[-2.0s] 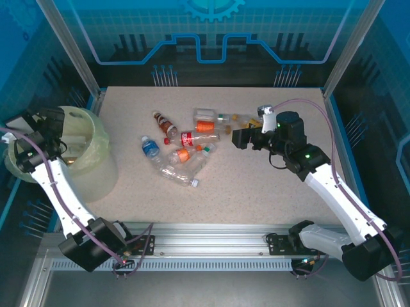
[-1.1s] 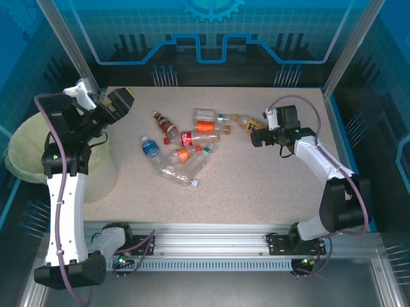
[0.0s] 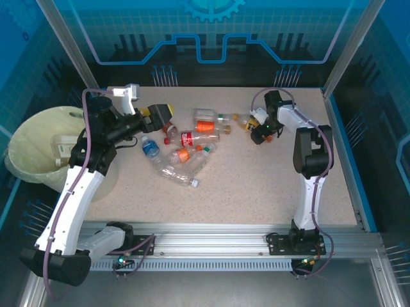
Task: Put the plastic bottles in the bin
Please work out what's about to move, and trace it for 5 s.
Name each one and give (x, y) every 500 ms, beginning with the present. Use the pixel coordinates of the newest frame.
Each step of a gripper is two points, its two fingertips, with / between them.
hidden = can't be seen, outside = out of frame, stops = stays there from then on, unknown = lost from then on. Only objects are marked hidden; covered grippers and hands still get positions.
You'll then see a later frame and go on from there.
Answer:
orange soda bottle with yellow cap: (254, 127) (255, 128) (255, 127) (245, 129) (225, 135) (216, 135) (211, 139) (202, 138) (172, 134) hidden hidden
robot's left gripper: (157, 110)/(172, 108) (158, 115)/(174, 113) (159, 118)/(174, 116) (171, 124)/(185, 122) (198, 134)/(212, 133) (207, 127)/(220, 127) (213, 125)/(220, 125) (199, 120)/(208, 121) (165, 116)/(178, 117) (95, 105)/(114, 103) (46, 108)/(65, 101)
robot's right gripper: (257, 140)/(270, 129) (260, 144)/(270, 136) (261, 145)/(272, 140) (246, 150)/(257, 148) (218, 159)/(228, 157) (210, 160)/(218, 157) (206, 162)/(213, 159) (205, 163)/(221, 154) (221, 154)/(242, 146) (230, 149)/(253, 144) (235, 148)/(259, 144)

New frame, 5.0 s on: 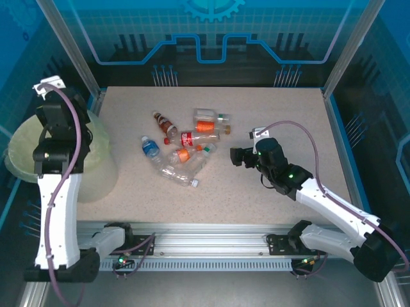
clear bottle with white cap: (177, 175) (177, 175) (177, 175) (177, 175) (177, 175) (177, 175) (176, 178) (173, 181) (171, 184) (171, 175) (169, 156)
robot's left gripper: (47, 107)/(66, 101) (24, 132)/(40, 120) (28, 143)/(49, 123) (52, 128)/(75, 108) (121, 127)/(146, 116) (153, 158)/(174, 145) (160, 173)/(177, 158) (163, 183)/(176, 169) (164, 183)/(172, 175) (167, 174)/(175, 166) (165, 148)/(174, 143)
robot's right gripper: (235, 148)/(259, 144) (242, 146)/(266, 143) (245, 147)/(268, 144) (248, 146)/(271, 146) (246, 148)/(269, 148) (247, 150)/(270, 149) (247, 151)/(270, 151) (249, 151)/(272, 152) (250, 152)/(273, 153) (244, 154)/(265, 152) (230, 158)/(249, 151)

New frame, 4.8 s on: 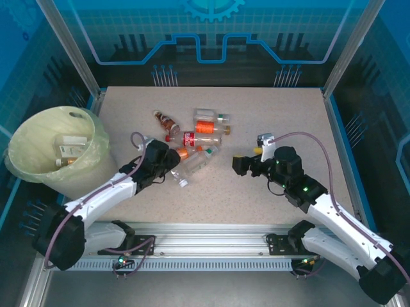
clear bottle with white cap: (172, 168) (164, 137) (116, 109) hidden hidden hidden hidden hidden (65, 150) stops
robot's left gripper: (166, 162)/(175, 156) (157, 127)/(168, 124) (99, 93)/(115, 89) (33, 108)/(47, 99) (12, 128)/(23, 118) (19, 145)/(22, 125) (25, 147)/(26, 118) (59, 117)/(75, 92) (123, 117)/(148, 107) (141, 140)/(165, 133) (138, 157)/(157, 146)
robot's right gripper: (234, 156)/(254, 150) (229, 157)/(248, 149) (228, 156)/(246, 145) (222, 154)/(239, 143) (221, 155)/(239, 142) (224, 154)/(242, 141) (226, 154)/(245, 141) (224, 155)/(242, 143) (223, 156)/(241, 145) (223, 157)/(242, 147) (225, 157)/(244, 148)

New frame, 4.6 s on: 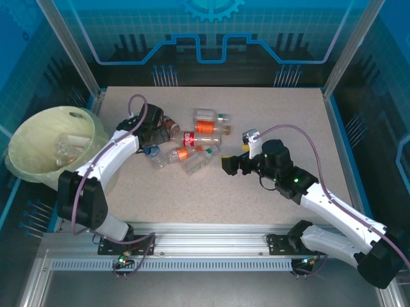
water bottle with blue label: (153, 152) (151, 153) (150, 153) (148, 153) (137, 131) (126, 109) hidden hidden (31, 137) hidden (42, 164)
robot's left gripper: (138, 145)/(161, 137) (139, 159)/(157, 148) (144, 161)/(157, 153) (144, 160)/(155, 153) (144, 146)/(154, 140) (133, 113)/(145, 107) (91, 103)/(106, 96) (35, 123)/(49, 111) (27, 149)/(37, 135) (23, 164)/(36, 137) (62, 131)/(82, 111)
robot's right gripper: (223, 157)/(242, 147) (225, 157)/(244, 148) (226, 158)/(245, 149) (225, 158)/(244, 148) (209, 168)/(226, 152) (206, 167)/(224, 150) (208, 165)/(227, 149) (205, 159)/(224, 143) (200, 155)/(221, 142) (197, 151)/(219, 140) (213, 151)/(236, 154)

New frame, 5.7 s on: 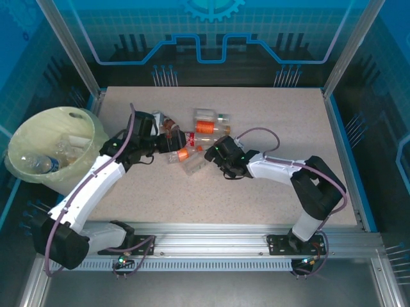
clear bottle with green neck band: (199, 161) (201, 164) (203, 168) (211, 172) (214, 169) (209, 159) (204, 154) (182, 139) (146, 116) (111, 119) (76, 122)
robot's left gripper: (161, 143)/(182, 139) (160, 148)/(181, 142) (172, 151)/(192, 146) (189, 161)/(208, 162) (201, 163)/(217, 167) (206, 162)/(216, 165) (206, 161)/(213, 164) (178, 146)/(190, 147) (133, 116)/(149, 116) (64, 121)/(82, 113) (59, 138)/(73, 124)
robot's right gripper: (210, 156)/(226, 167) (208, 150)/(218, 161) (209, 153)/(218, 161) (221, 166)/(227, 170) (217, 148)/(223, 151) (209, 139)/(215, 141) (205, 136)/(212, 139) (207, 130)/(225, 132) (216, 132)/(237, 130) (214, 129)/(236, 123) (220, 127)/(243, 123)

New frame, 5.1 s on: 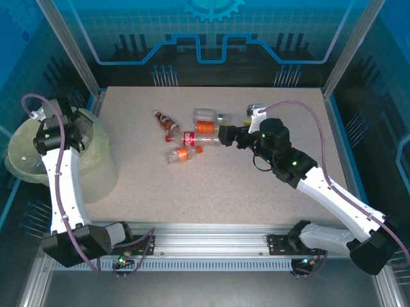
clear bottle with green neck band: (69, 123) hidden (81, 146) (81, 146) (81, 146) (81, 146) (81, 146) (81, 146) (81, 146) (81, 146) hidden
small bottle with orange cap and label: (183, 153) (183, 153) (183, 153) (183, 153) (184, 155) (189, 161) (191, 163) (195, 154) (187, 137) (156, 120) (124, 104)
small bottle with brown label: (167, 123) (167, 123) (167, 123) (167, 123) (167, 123) (167, 123) (167, 123) (163, 125) (160, 127) hidden (153, 129)
robot's left gripper: (64, 138)/(79, 122) (74, 134)/(92, 114) (126, 112)/(150, 106) (161, 129)/(181, 127) (177, 146)/(195, 146) (182, 160)/(200, 168) (185, 162)/(197, 167) (191, 160)/(201, 163) (186, 139)/(196, 142) (161, 120)/(173, 122) (77, 108)/(95, 103)
robot's right gripper: (222, 126)/(244, 123) (227, 126)/(249, 125) (229, 130)/(250, 130) (236, 133)/(257, 135) (240, 135)/(261, 136) (240, 134)/(261, 136) (241, 136)/(262, 138) (238, 137)/(259, 138) (230, 140)/(250, 139) (218, 149)/(238, 145) (215, 146)/(235, 142)

